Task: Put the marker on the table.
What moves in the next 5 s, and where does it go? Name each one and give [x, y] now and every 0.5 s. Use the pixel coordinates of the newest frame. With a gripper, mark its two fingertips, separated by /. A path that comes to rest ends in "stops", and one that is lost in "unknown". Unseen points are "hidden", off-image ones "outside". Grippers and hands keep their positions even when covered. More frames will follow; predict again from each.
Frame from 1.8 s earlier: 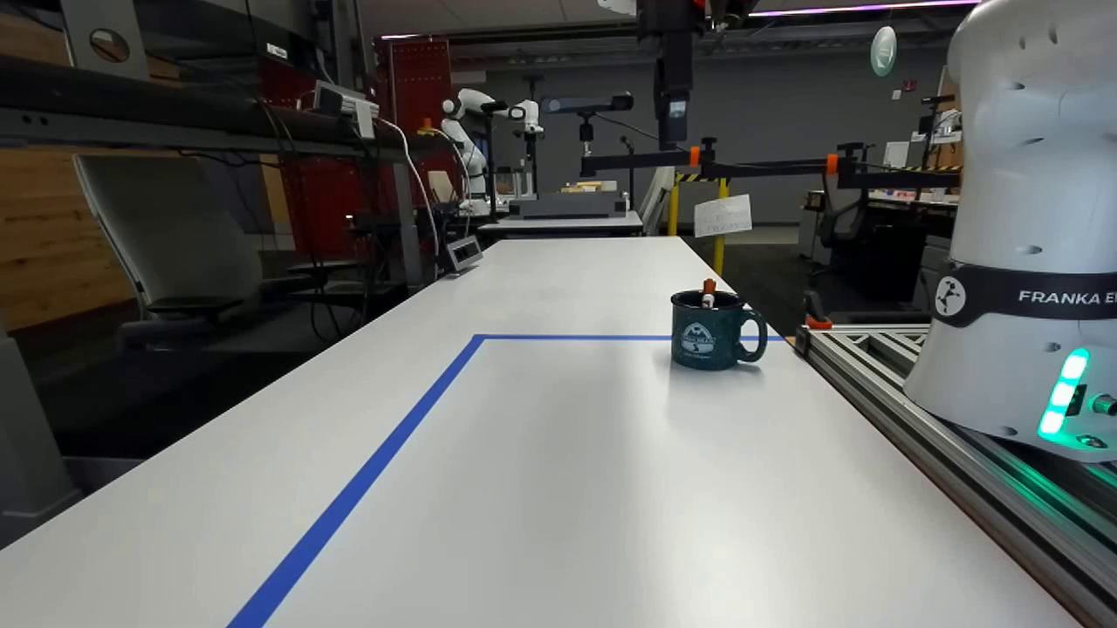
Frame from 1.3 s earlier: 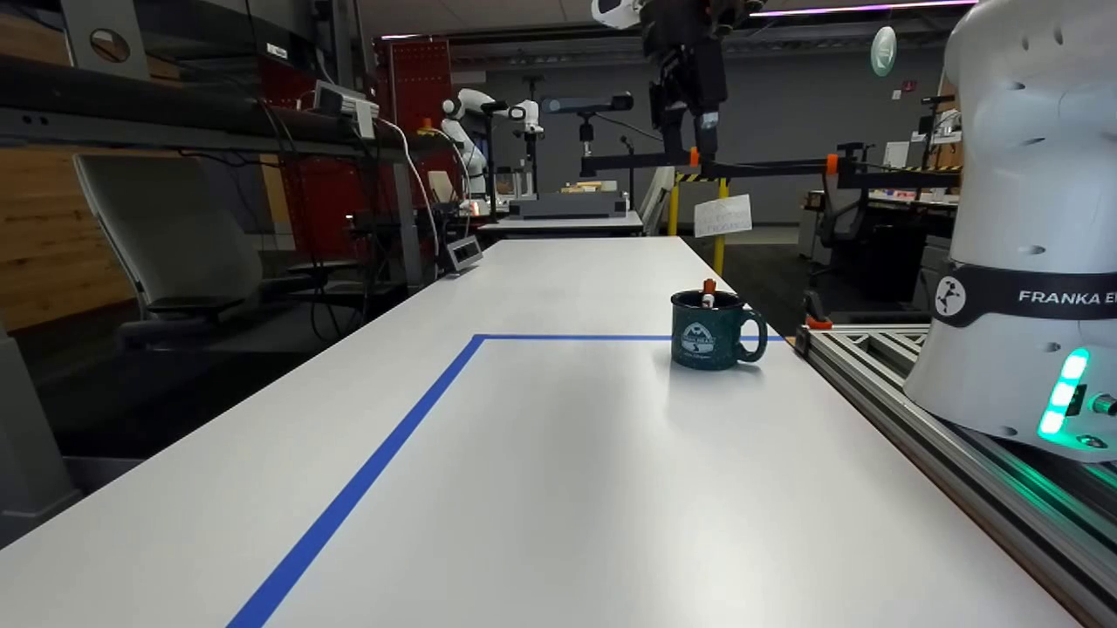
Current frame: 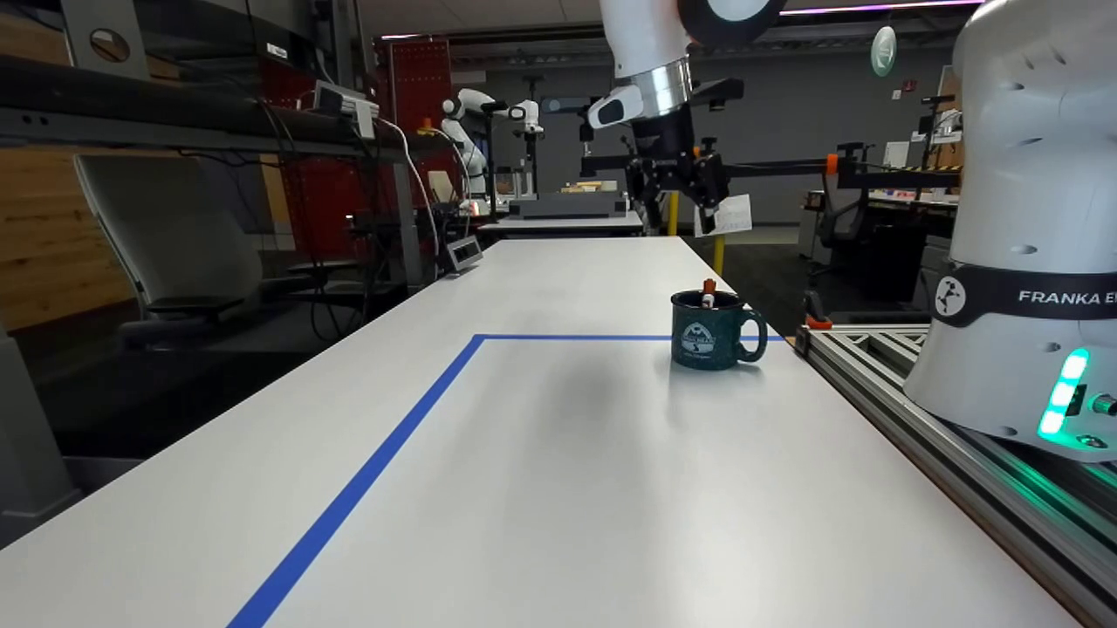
gripper: [656, 227]/[705, 231] [659, 232]/[708, 235] [663, 247]/[714, 248] [665, 263]/[719, 260] [662, 273]/[716, 270] [665, 270]/[718, 269] [678, 270]/[730, 268] [683, 276]/[735, 273] [685, 282]/[734, 282] [689, 287]/[729, 288] [696, 288]/[716, 289]

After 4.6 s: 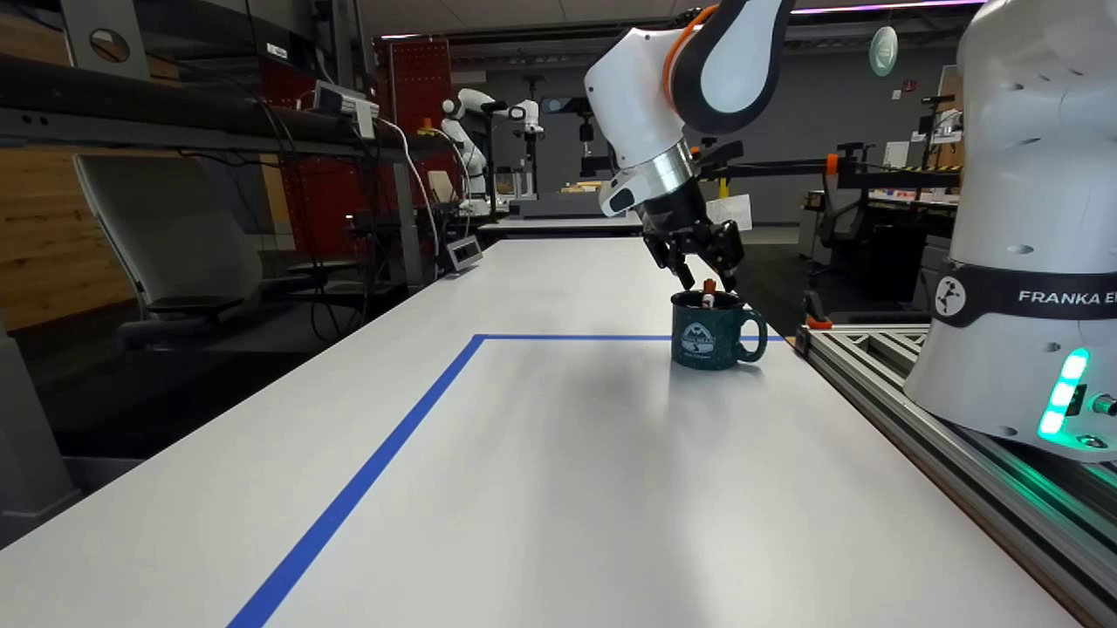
red and white marker: [707, 321] [709, 323] [709, 323] [708, 323] [707, 323] [707, 323] [708, 322] [713, 310] [723, 271] [712, 244] [673, 259]
gripper: [690, 287]/[728, 288] [697, 288]/[716, 289] [693, 287]/[719, 288] [693, 287]/[715, 288] [693, 286]/[715, 287] [701, 285]/[713, 285] [705, 284]/[715, 284] [712, 272]/[722, 271] [720, 234]/[731, 232] [717, 205]/[728, 203] [684, 200]/[695, 198]

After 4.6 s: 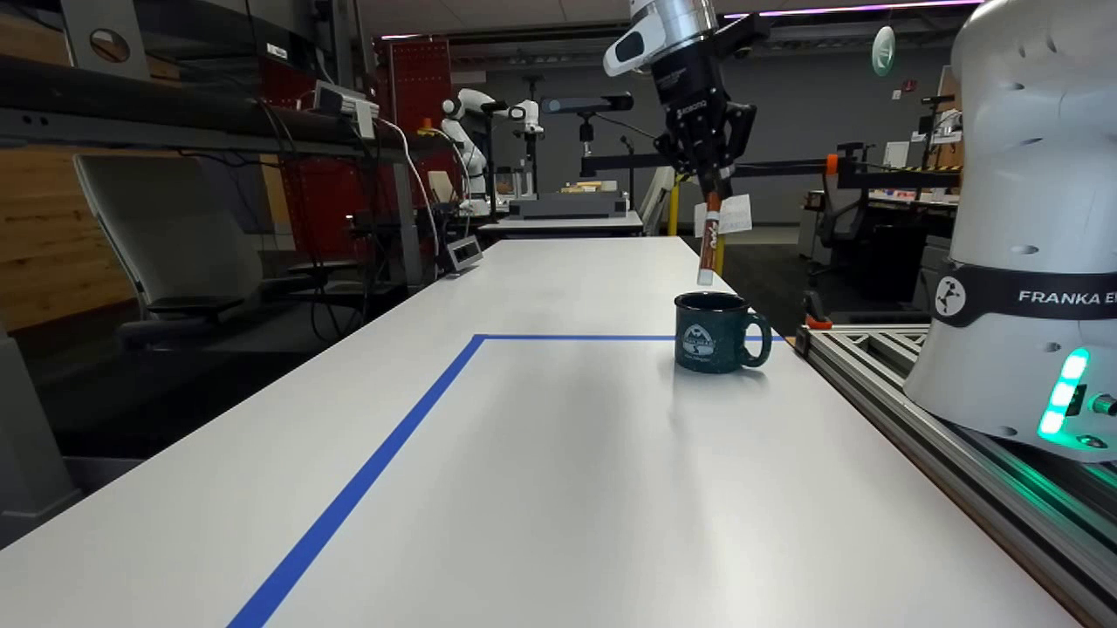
red and white marker: [709, 239] [664, 264] [620, 290] [610, 321] [606, 354] [598, 357] [607, 368] [634, 378] [647, 381] [636, 377] [620, 374]
gripper: [713, 201]/[724, 199] [673, 205]/[684, 204] [633, 252]/[644, 252] [628, 297]/[638, 297] [621, 324]/[631, 325] [616, 336]/[626, 336] [609, 330]/[634, 332] [594, 302]/[644, 307] [609, 283]/[654, 288] [610, 279]/[642, 287] [609, 278]/[639, 287]

